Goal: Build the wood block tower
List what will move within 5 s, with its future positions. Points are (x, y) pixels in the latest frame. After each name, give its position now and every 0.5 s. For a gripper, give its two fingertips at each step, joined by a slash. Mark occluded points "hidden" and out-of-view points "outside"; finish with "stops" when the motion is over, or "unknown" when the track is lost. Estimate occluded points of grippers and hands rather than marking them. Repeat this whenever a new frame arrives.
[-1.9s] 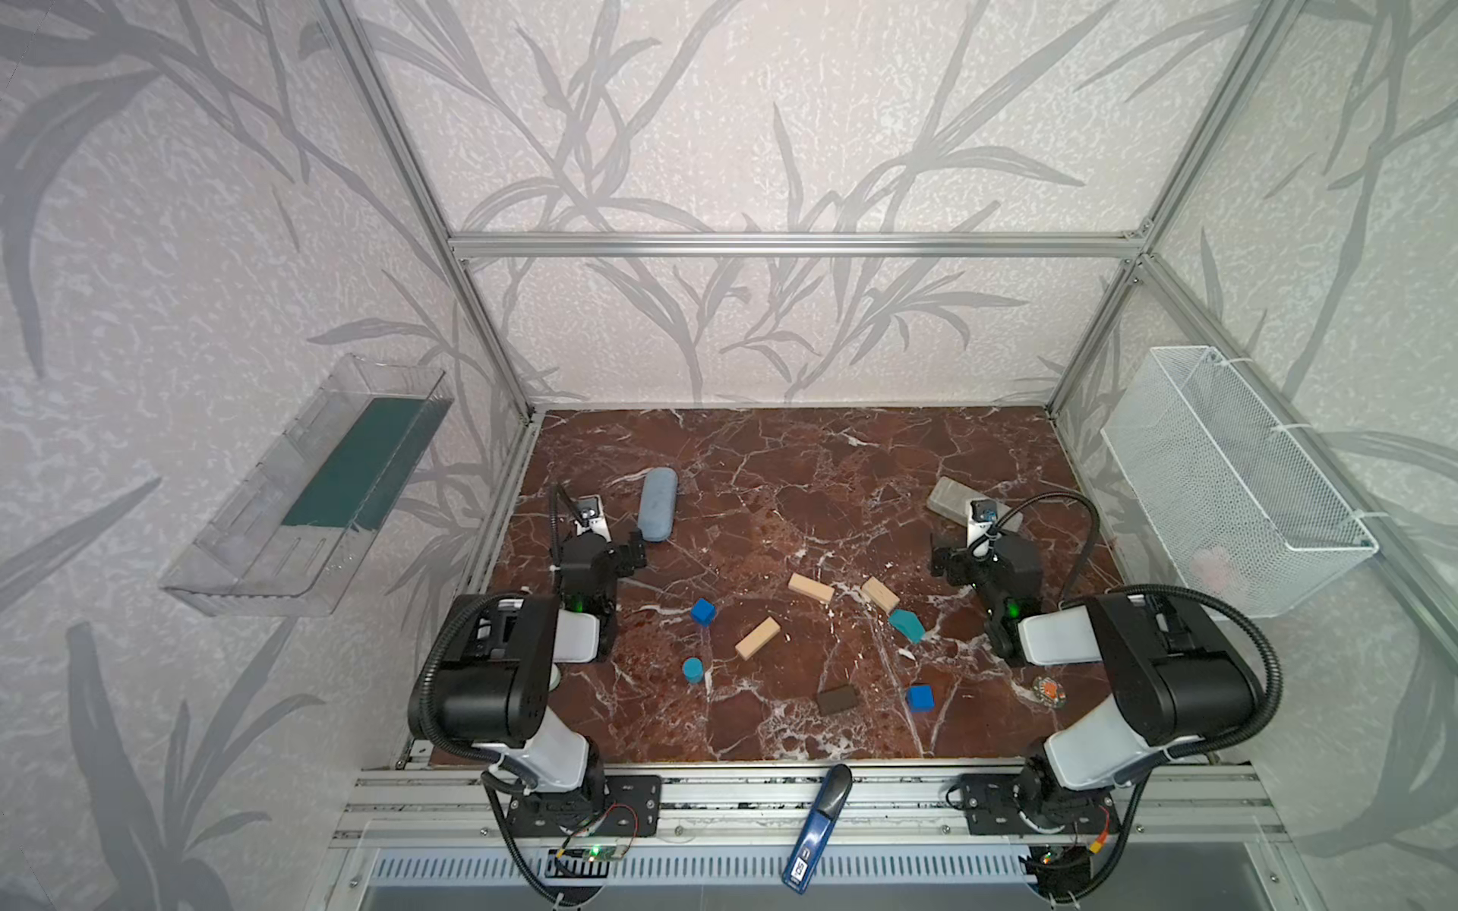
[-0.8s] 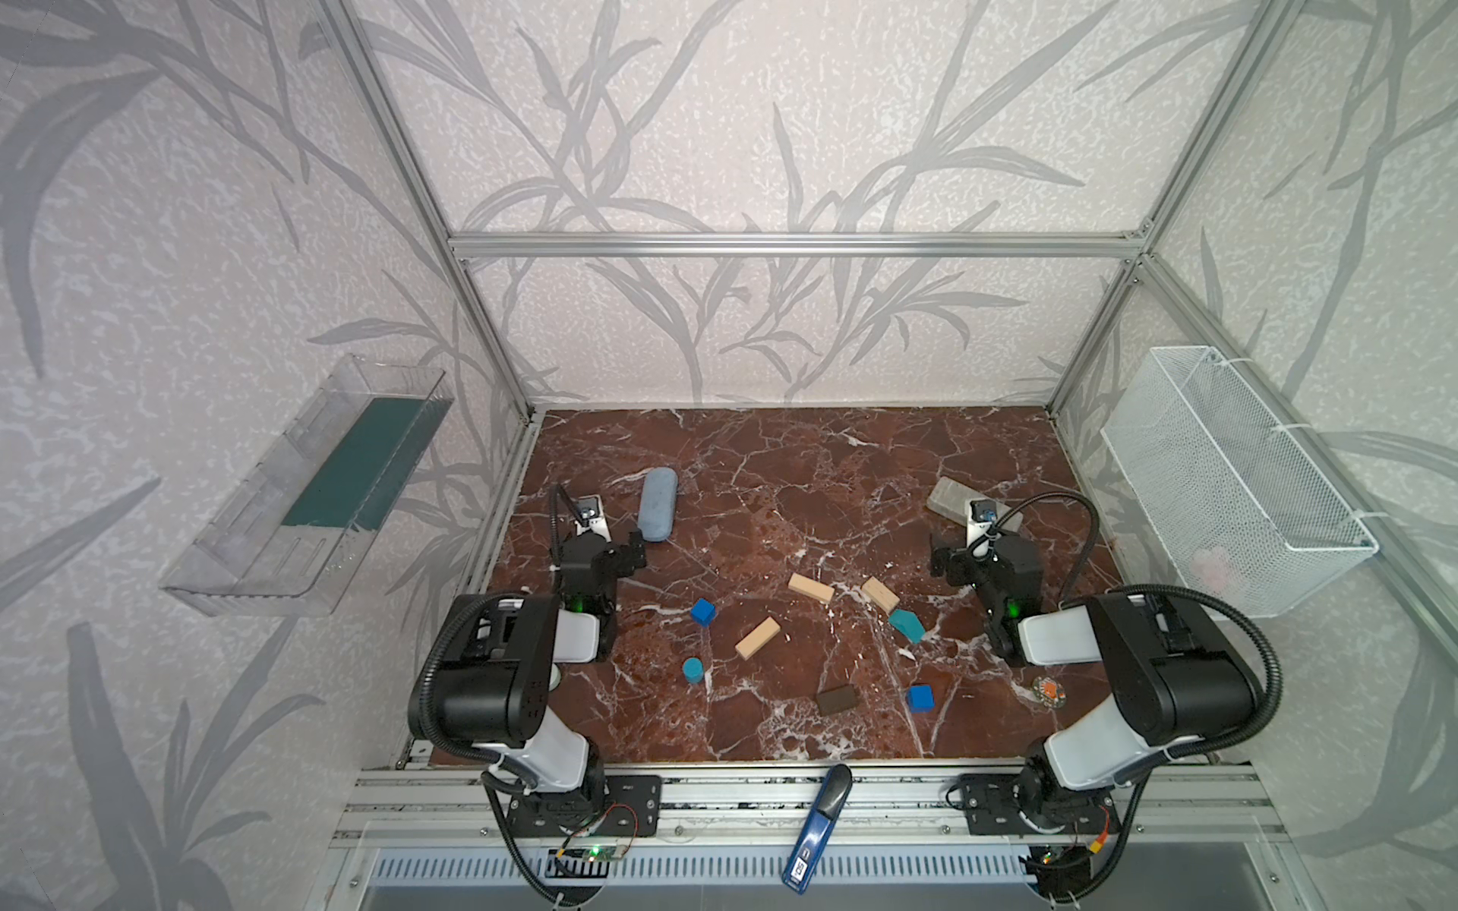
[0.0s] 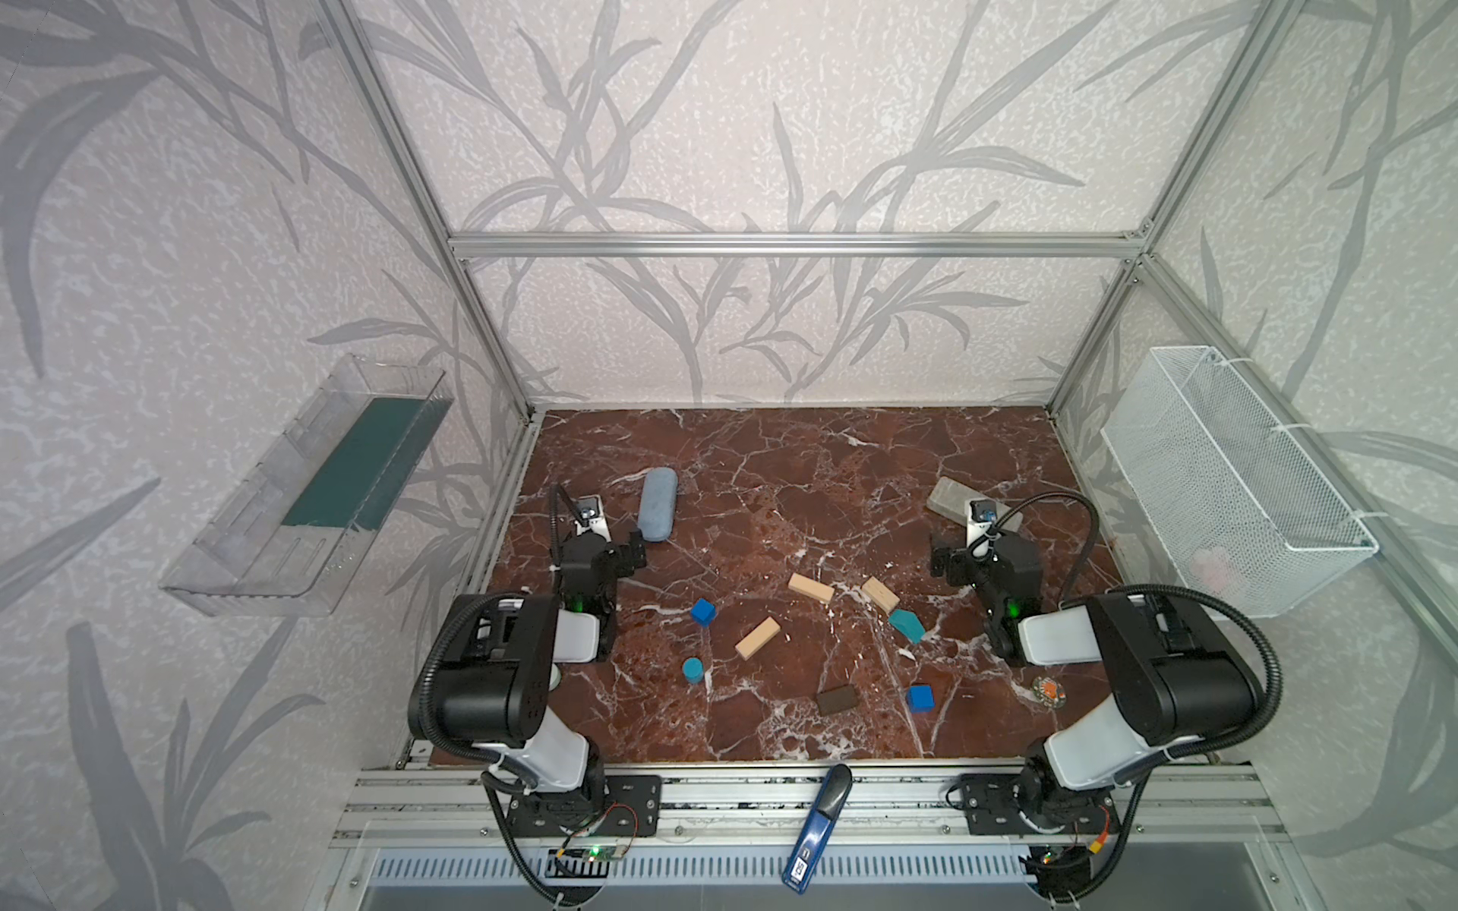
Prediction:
robot's left gripper: (574, 532)/(629, 525) (575, 532)/(629, 525) (562, 485)/(609, 477) (665, 482)/(707, 480) (666, 514)/(708, 512) (649, 519)/(696, 518) (643, 519)/(693, 520) stops
robot's right gripper: (933, 533)/(985, 527) (933, 534)/(985, 527) (948, 504)/(1000, 501) (901, 526)/(947, 520) (846, 578)/(891, 570) (799, 571)/(854, 572) (787, 573)/(840, 583) stops

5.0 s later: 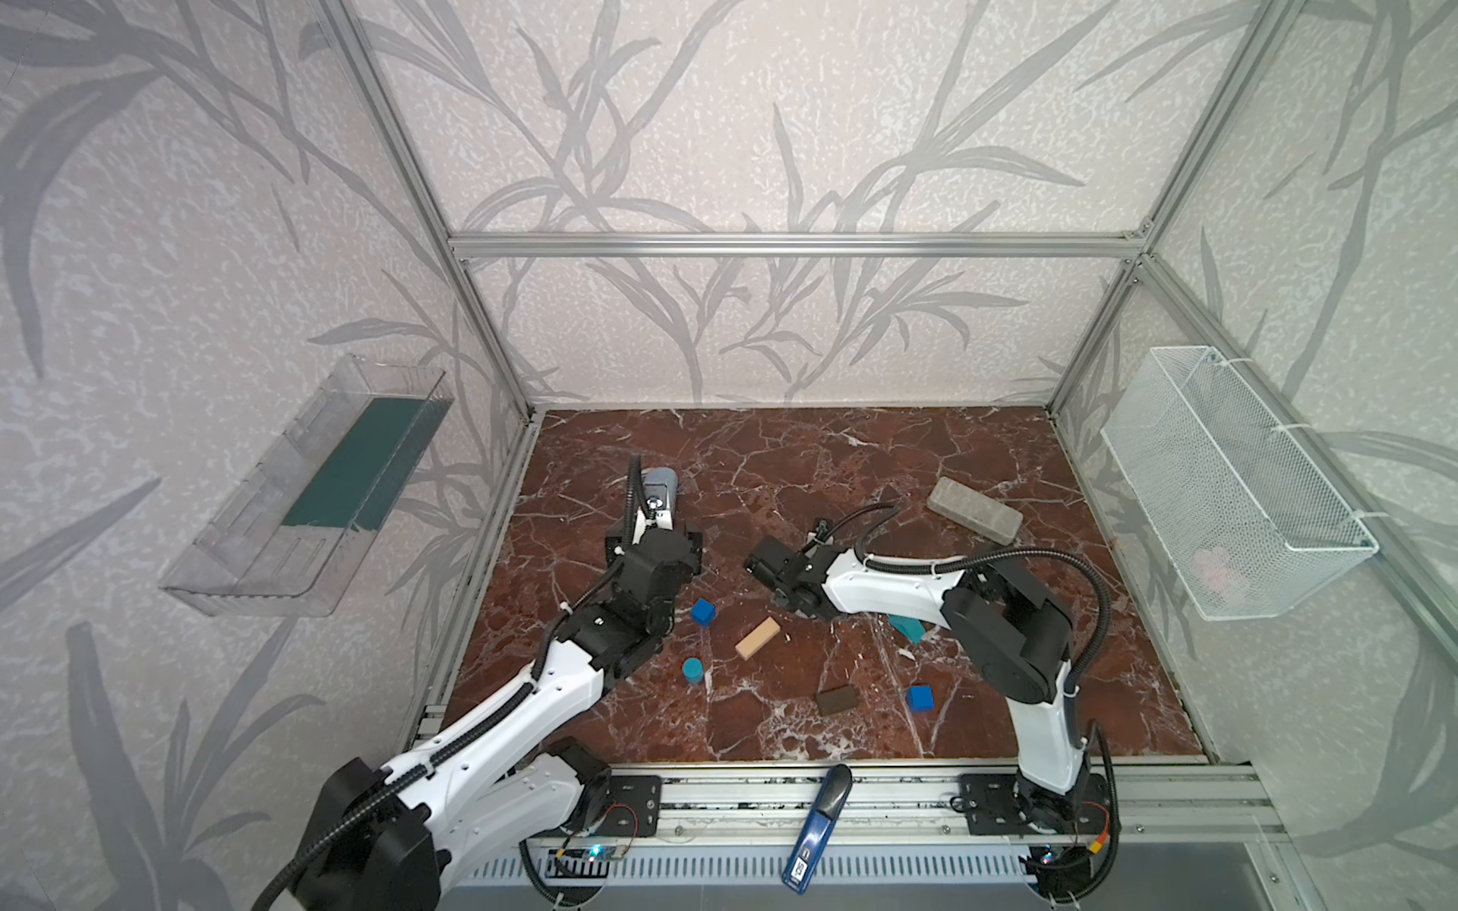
robot's right gripper: (792, 582)/(833, 590) (797, 575)/(838, 577) (791, 566)/(832, 565) (787, 566)/(828, 561) (782, 565)/(826, 559) (779, 566)/(828, 559) (782, 568)/(832, 561) (777, 558)/(824, 547) (757, 630)/(798, 598) (749, 658)/(788, 621) (733, 661)/(772, 624)

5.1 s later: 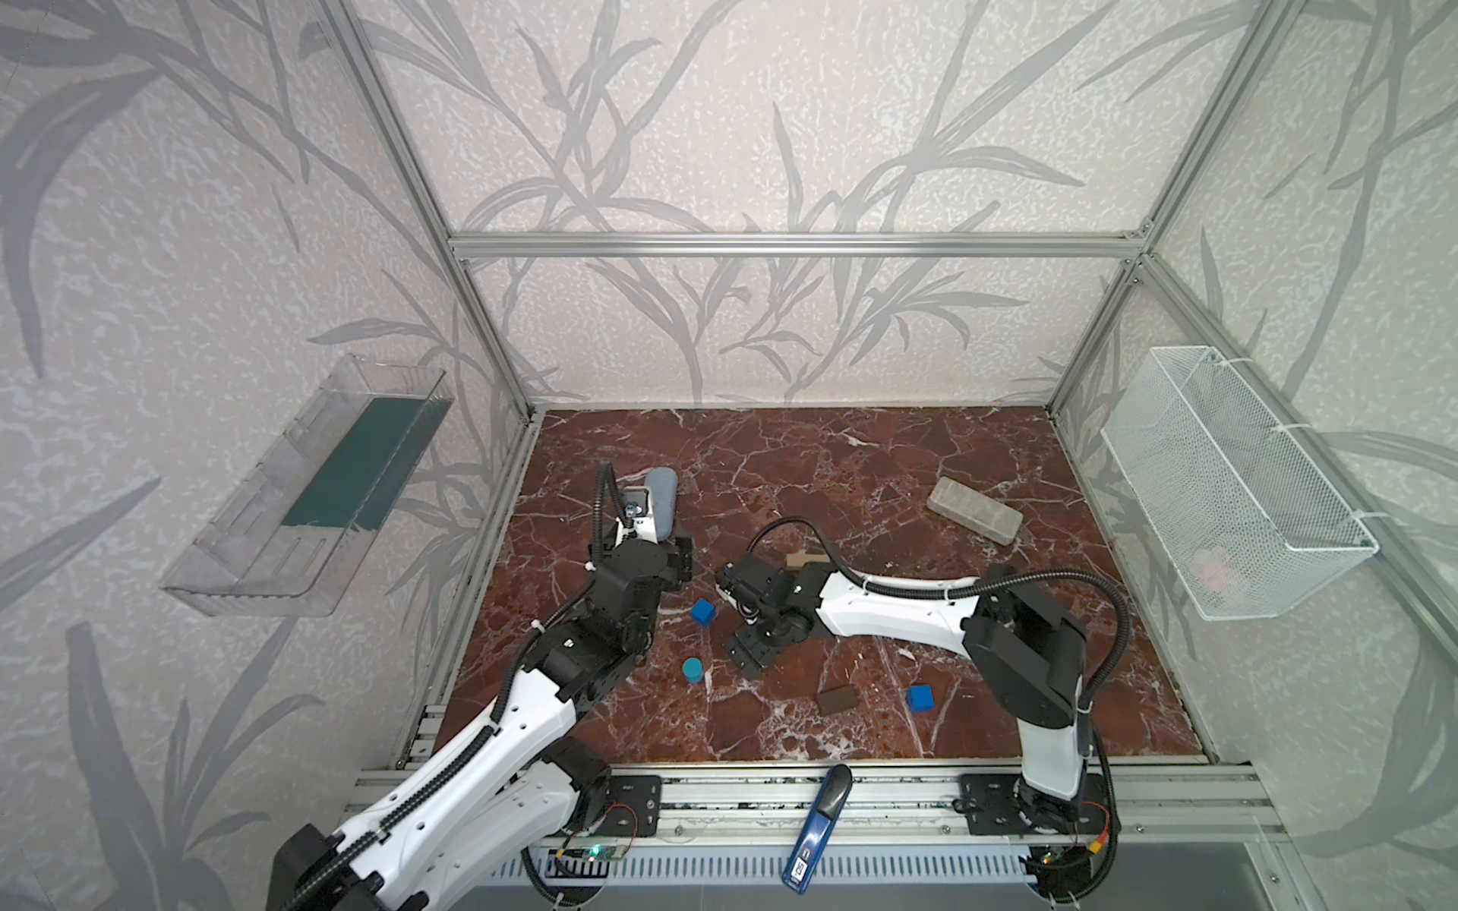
robot's right gripper: (734, 661)/(773, 623) (737, 660)/(773, 625) (747, 649)/(780, 624) (785, 616)/(823, 607) (792, 592)/(831, 590) (788, 579)/(826, 578) (788, 576)/(827, 576) (788, 576)/(827, 575) (782, 575)/(833, 574) (782, 574)/(833, 573) (779, 562)/(831, 561)

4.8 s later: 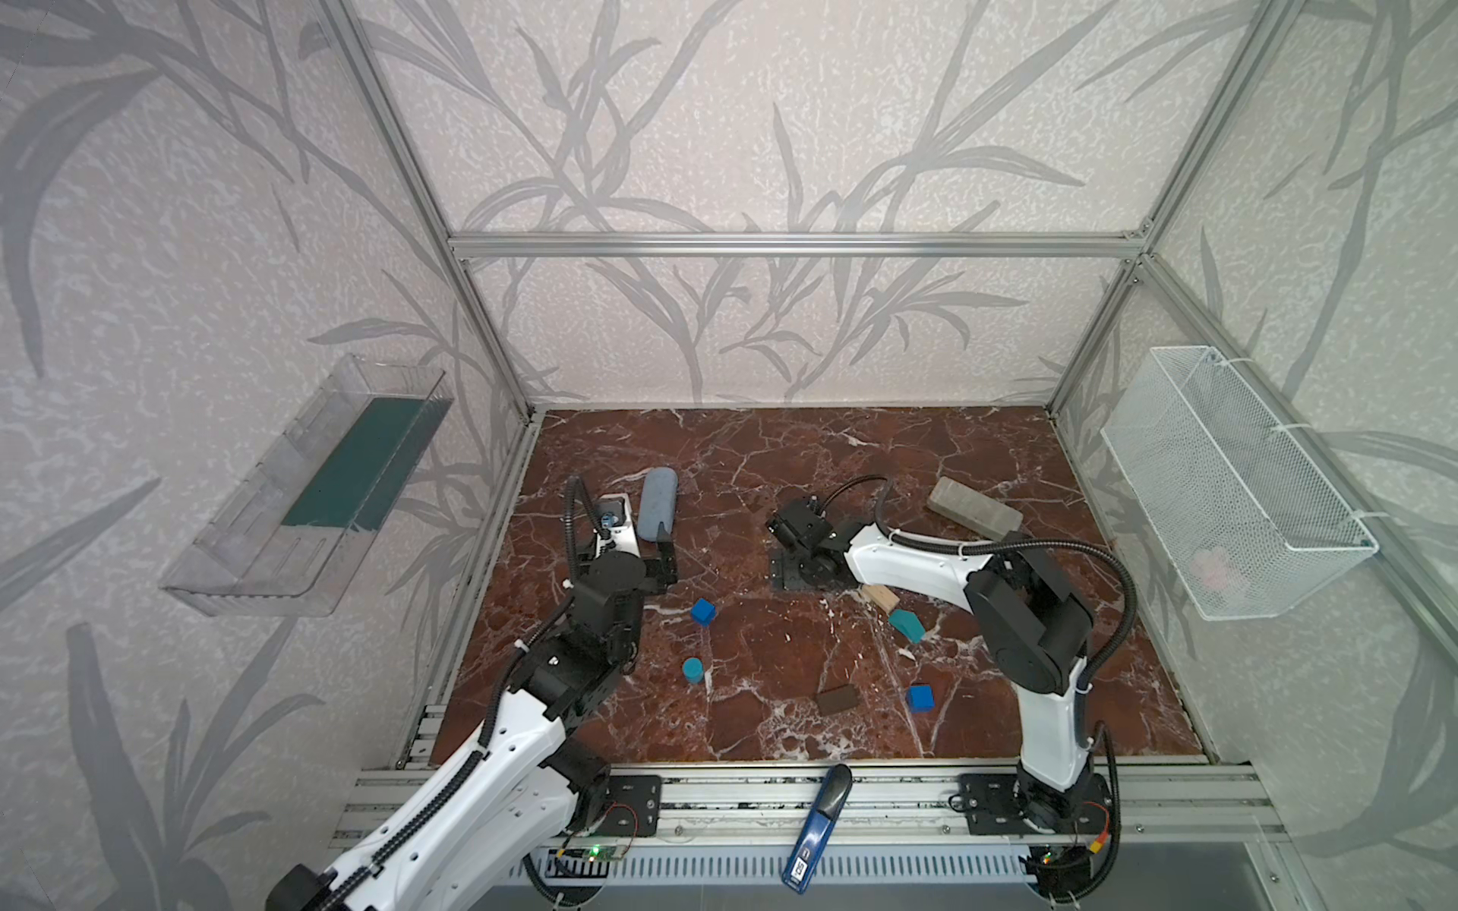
robot's left gripper: (605, 530)/(660, 526) (648, 532)/(661, 531) (723, 527)/(723, 527) (752, 564)/(752, 564) (767, 580)/(767, 580) (775, 578)/(775, 578) (783, 575)/(783, 575) (787, 574)/(787, 574) (787, 573)/(788, 573) (777, 572)/(777, 572) (783, 529)/(783, 529)
robot's right gripper: (780, 571)/(831, 570) (795, 549)/(850, 549) (863, 529)/(863, 529) (853, 550)/(853, 550) (845, 555)/(845, 555) (843, 558)/(843, 558) (843, 559)/(843, 559) (843, 558)/(843, 558) (843, 558)/(843, 558) (846, 555)/(846, 555) (872, 521)/(872, 521)

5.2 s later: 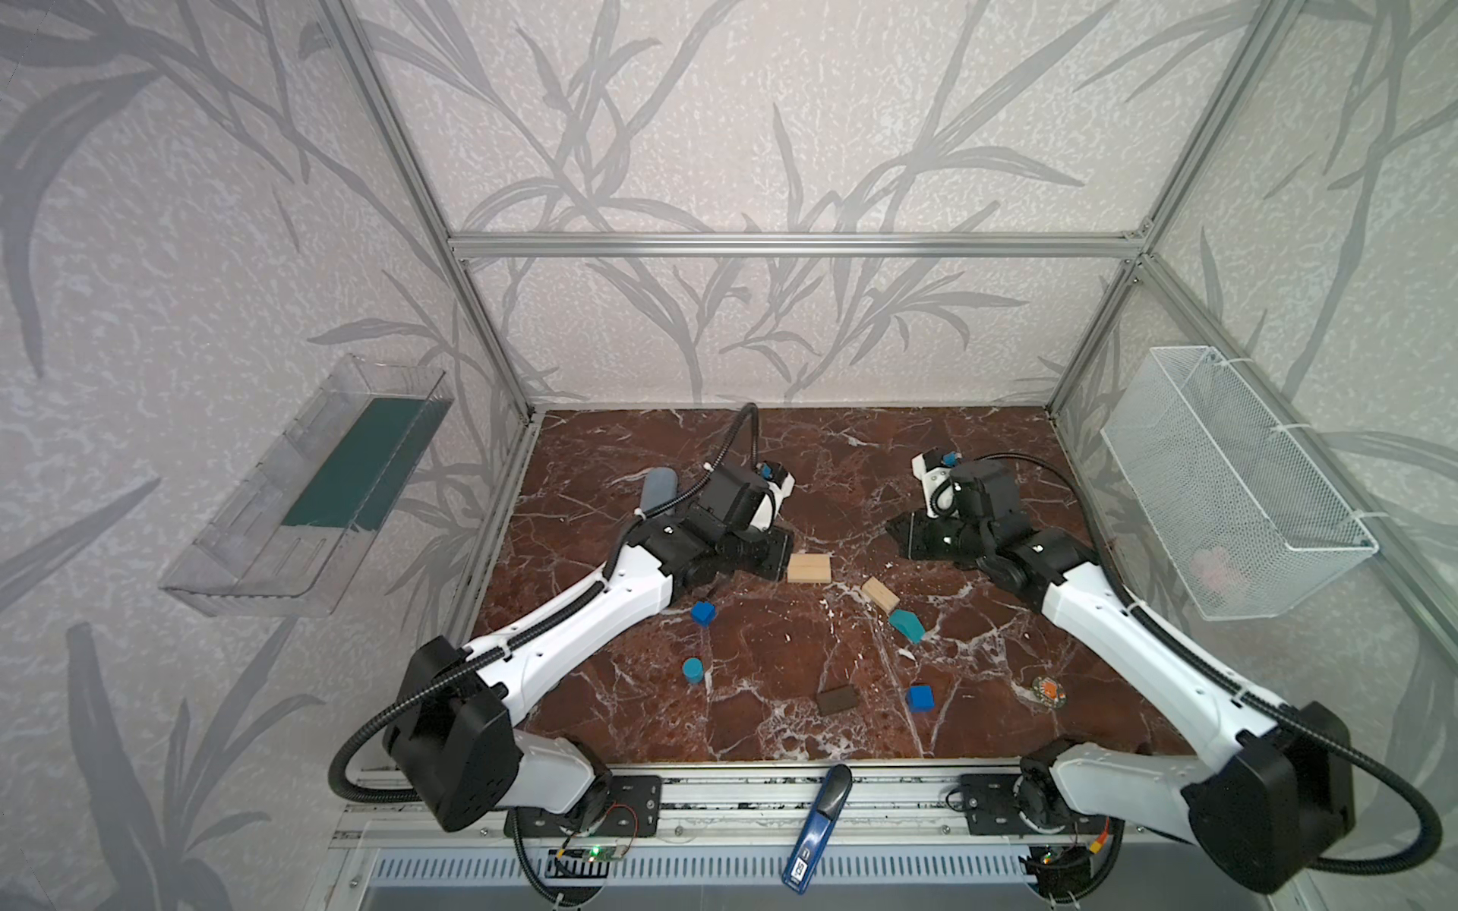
dark brown wood block: (836, 699) (836, 699) (836, 699) hidden hidden hidden hidden hidden hidden hidden (794, 566)
robot's left gripper: (791, 549)/(795, 550) (810, 630)/(830, 654) (823, 666)/(839, 694) (833, 692)/(849, 725) (836, 700)/(848, 722) (838, 702)/(845, 715) (835, 695)/(842, 706) (817, 660)/(827, 667) (812, 621)/(823, 624) (797, 594)/(808, 597) (794, 562)/(804, 563)
robot's right gripper: (887, 525)/(891, 525) (921, 548)/(940, 550) (955, 559)/(977, 563) (964, 566)/(987, 570) (966, 567)/(989, 571) (965, 569)/(987, 573) (965, 569)/(987, 573) (962, 569)/(984, 574) (952, 567)/(974, 572) (948, 565)/(970, 570) (937, 564)/(958, 568)

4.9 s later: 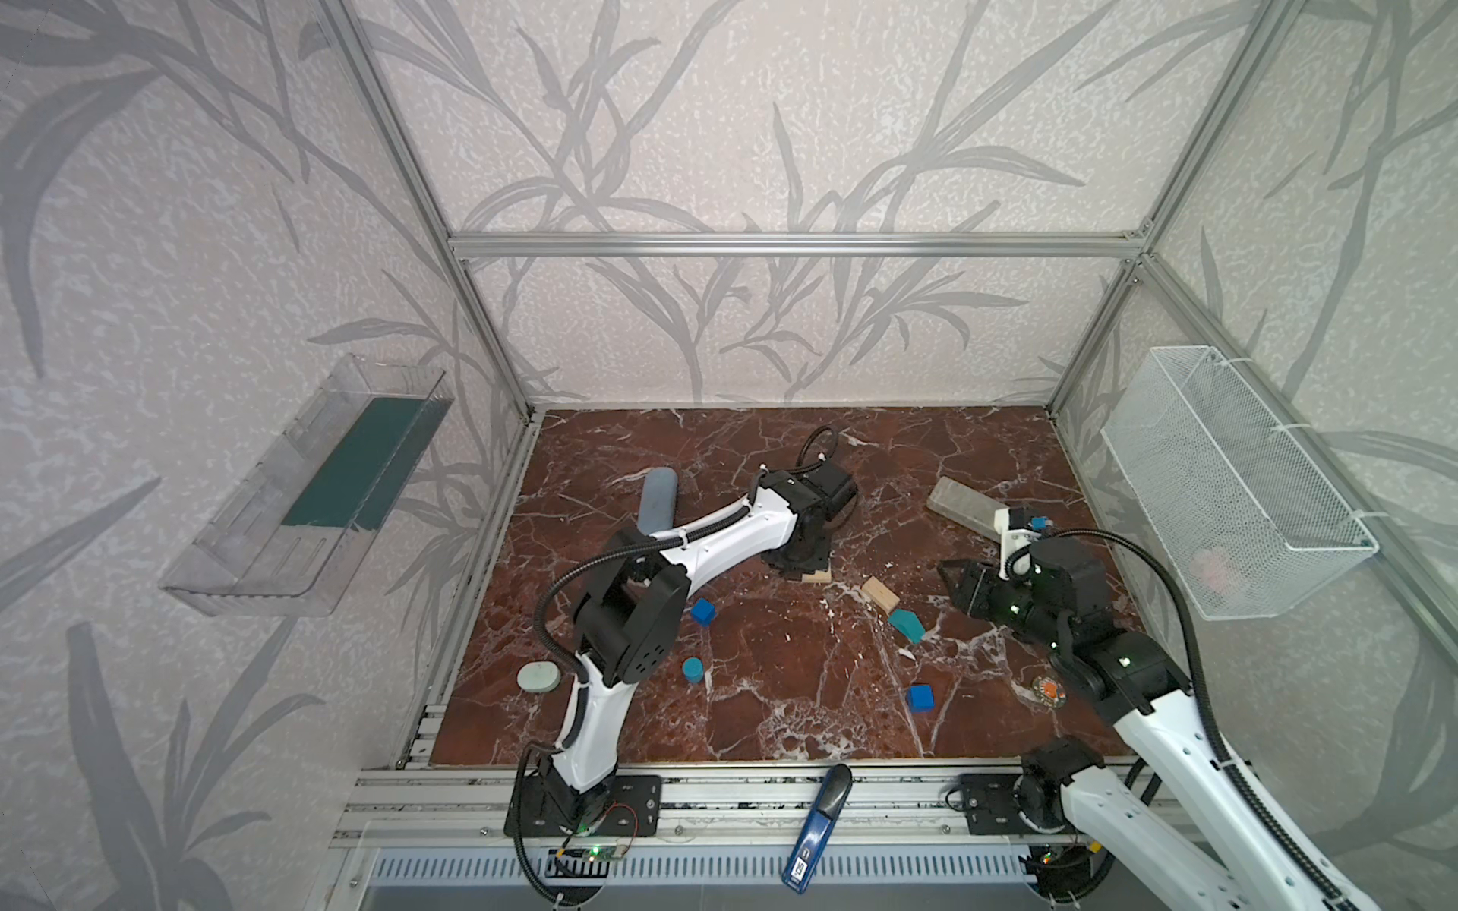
robot's left gripper: (794, 564)/(805, 565) (802, 559)/(812, 560) (800, 566)/(810, 566) (800, 565)/(810, 565) (798, 564)/(808, 565) (796, 564)/(810, 565) (794, 564)/(812, 565) (790, 563)/(812, 563) (792, 543)/(815, 543) (790, 518)/(814, 520) (771, 518)/(795, 520)
robot's right gripper: (939, 565)/(960, 569) (935, 564)/(955, 569) (933, 562)/(954, 567) (933, 563)/(953, 567) (932, 563)/(953, 568) (932, 564)/(953, 569) (932, 564)/(953, 569) (931, 565)/(951, 569) (915, 564)/(940, 570) (896, 567)/(932, 573) (882, 570)/(921, 569)

